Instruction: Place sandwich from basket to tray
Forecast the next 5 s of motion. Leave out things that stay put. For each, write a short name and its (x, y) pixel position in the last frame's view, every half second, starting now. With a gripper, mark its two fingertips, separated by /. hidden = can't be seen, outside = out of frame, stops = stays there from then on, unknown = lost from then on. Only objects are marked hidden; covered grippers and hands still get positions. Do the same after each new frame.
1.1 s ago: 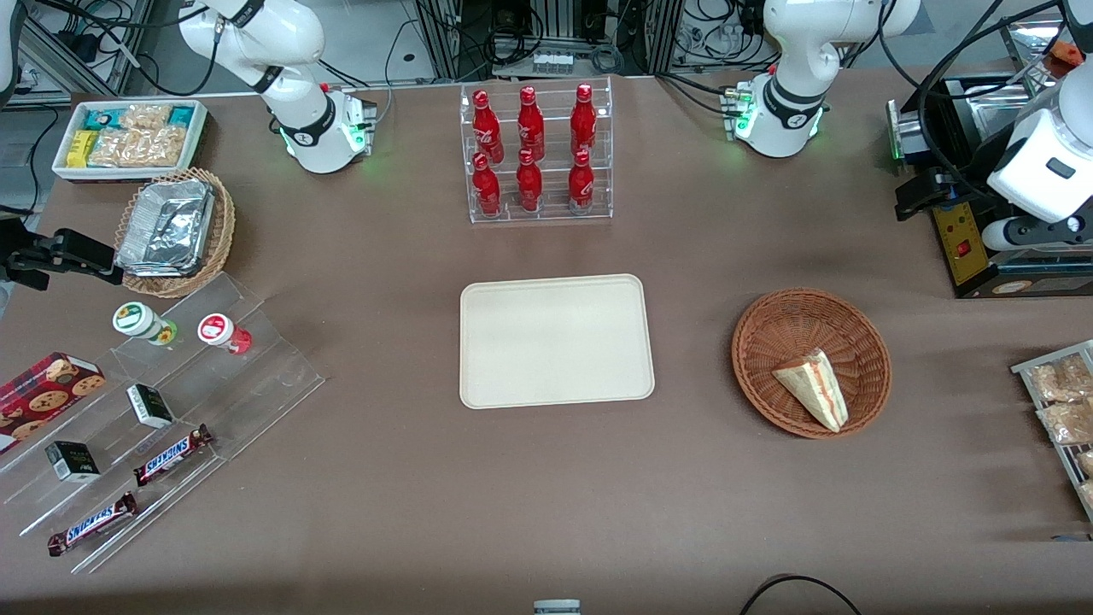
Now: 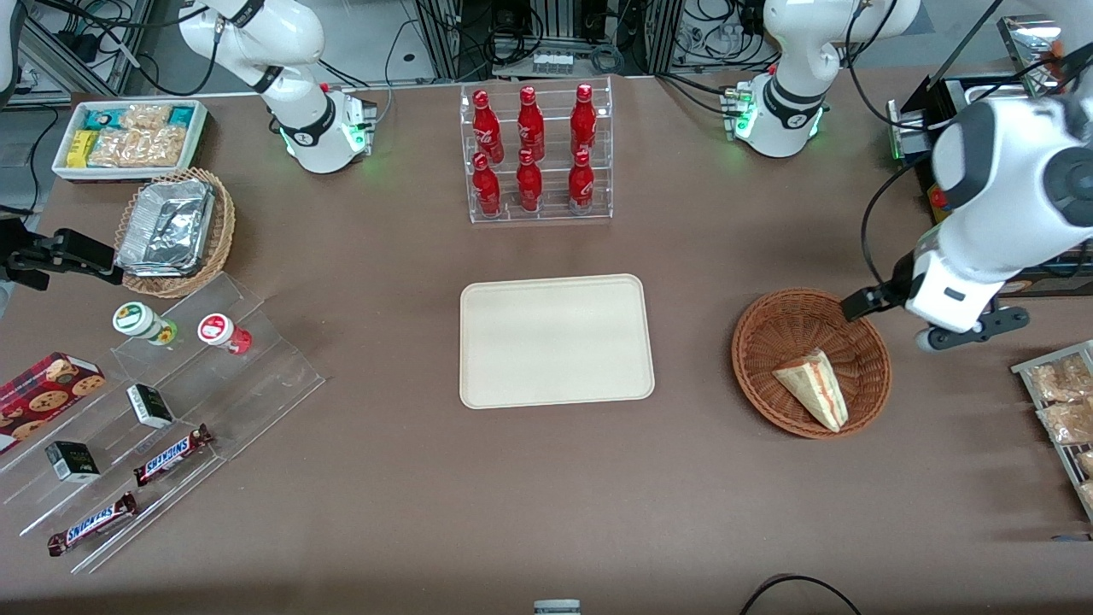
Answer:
wrapped triangular sandwich: (815, 388) (815, 388) (815, 388) (815, 388) (815, 389) (815, 390) (812, 390) (763, 380) (658, 368) (608, 353) (558, 338)
gripper: (848, 318)/(900, 302) (827, 350)/(865, 323) (817, 368)/(851, 340) (804, 373)/(838, 344) (797, 374)/(830, 346) (799, 374)/(816, 360) (805, 370)/(813, 364) (768, 352)/(775, 348) (632, 324)/(640, 322) (553, 309)/(561, 308) (548, 310)/(555, 309)

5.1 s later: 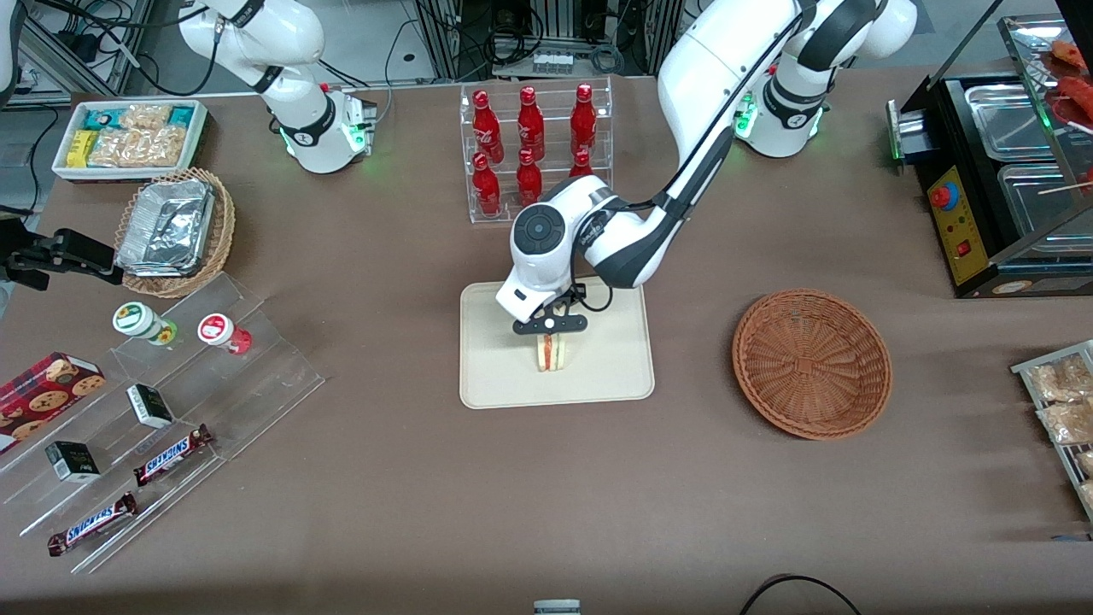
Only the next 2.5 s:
gripper: (547, 309)/(556, 308) (532, 311)/(576, 306) (643, 306)/(699, 288) (794, 256)/(859, 239) (870, 217)/(938, 207) (898, 216)/(968, 209)

